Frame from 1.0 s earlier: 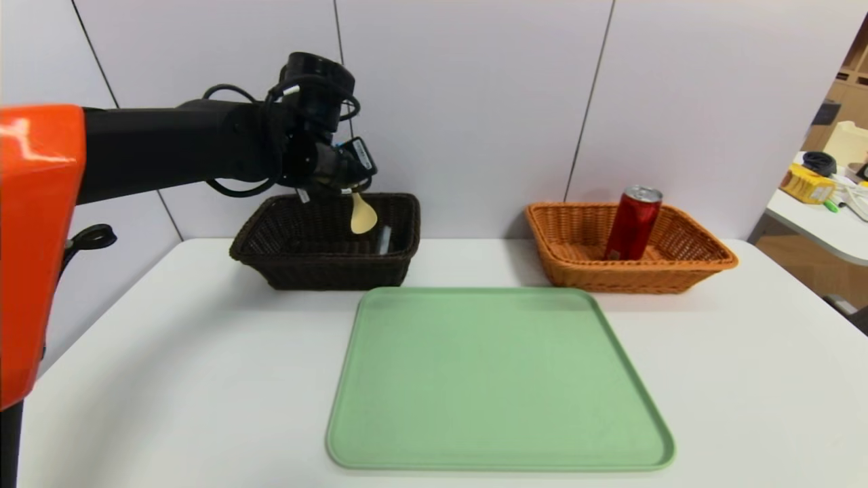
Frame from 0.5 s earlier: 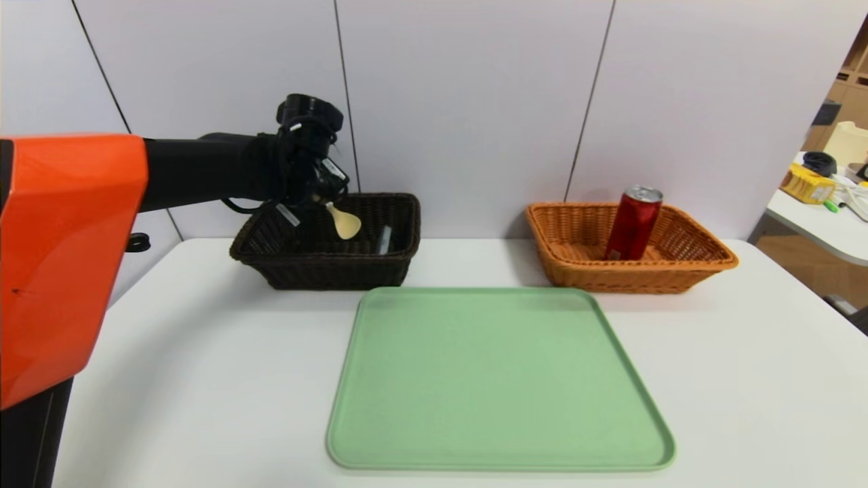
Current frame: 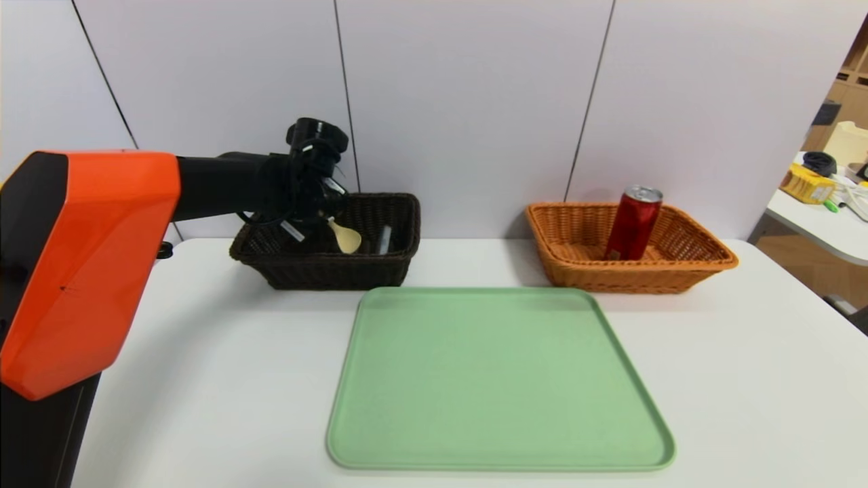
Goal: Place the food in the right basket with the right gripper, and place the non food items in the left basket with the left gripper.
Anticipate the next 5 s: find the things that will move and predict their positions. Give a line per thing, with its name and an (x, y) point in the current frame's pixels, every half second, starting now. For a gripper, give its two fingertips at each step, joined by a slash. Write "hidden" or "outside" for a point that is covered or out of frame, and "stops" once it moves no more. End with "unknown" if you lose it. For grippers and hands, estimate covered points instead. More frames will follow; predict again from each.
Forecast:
wooden spoon with blue handle: (331, 221) (335, 256) stops
robot's left gripper: (318, 216)/(325, 209) (302, 225)/(328, 199) (267, 208)/(314, 181) (249, 209)/(313, 207) (133, 262)/(211, 290) (22, 362)/(106, 417) outside outside outside stops

